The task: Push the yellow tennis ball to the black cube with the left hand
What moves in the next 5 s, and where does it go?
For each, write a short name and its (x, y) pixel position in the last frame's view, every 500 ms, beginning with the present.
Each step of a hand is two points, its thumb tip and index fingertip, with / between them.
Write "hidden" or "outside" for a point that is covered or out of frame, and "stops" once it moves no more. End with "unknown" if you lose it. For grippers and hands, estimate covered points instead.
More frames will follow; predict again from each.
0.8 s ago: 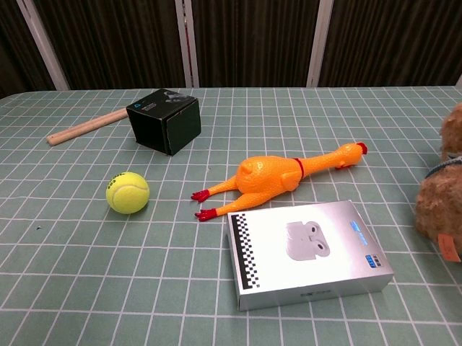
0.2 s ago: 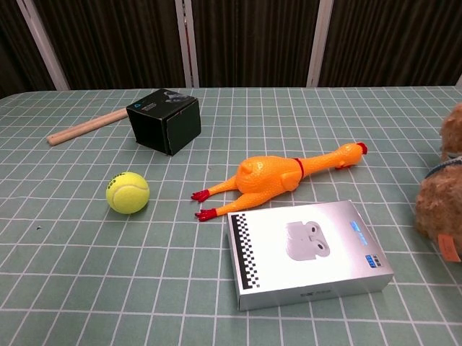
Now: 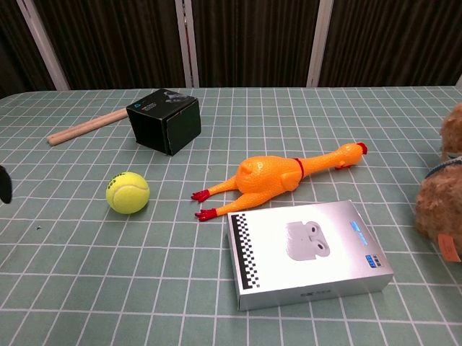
yellow tennis ball: (128, 192) (128, 192) (128, 192) (129, 191) (131, 183) (134, 173) (138, 162) (142, 153) (147, 146) (155, 139) (161, 134)
left robot hand: (0, 223)/(7, 202) (93, 260)/(92, 249) (113, 257)/(114, 244) (122, 252)/(126, 236) (119, 235)/(125, 219) (120, 219)/(127, 201) (123, 205)/(131, 185) (119, 189)/(126, 168) (120, 181)/(129, 158) (123, 181)/(137, 143) (124, 180)/(141, 130)

